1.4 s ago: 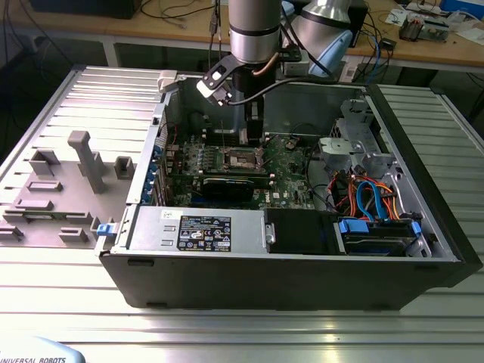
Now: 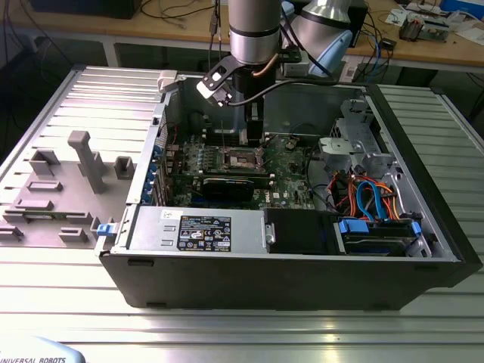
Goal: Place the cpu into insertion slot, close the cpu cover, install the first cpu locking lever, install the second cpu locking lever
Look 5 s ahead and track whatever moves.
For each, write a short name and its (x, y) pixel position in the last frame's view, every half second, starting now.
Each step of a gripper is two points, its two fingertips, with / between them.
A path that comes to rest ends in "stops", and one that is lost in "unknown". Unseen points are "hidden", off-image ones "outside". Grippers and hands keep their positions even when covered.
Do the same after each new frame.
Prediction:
silver square CPU: (252, 137) (249, 140) (247, 141) (247, 142) (247, 142) (247, 144) (247, 147) (245, 151) (244, 155) stops
gripper: (253, 146)/(252, 132) (251, 148)/(250, 133) (249, 152)/(248, 137) (249, 152)/(248, 137) (249, 152)/(248, 137) (249, 155)/(248, 140) (249, 158)/(248, 143) (248, 159)/(248, 144) (243, 165)/(243, 151) (242, 169)/(242, 154) (243, 169)/(242, 153)

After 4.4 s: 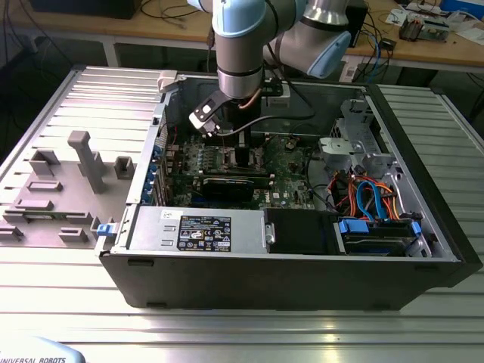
gripper: (242, 169)/(242, 154) (242, 169)/(242, 154) (243, 167)/(242, 151) (243, 163)/(243, 147) (243, 164)/(242, 148) (243, 164)/(242, 148) (243, 157)/(243, 153) stops

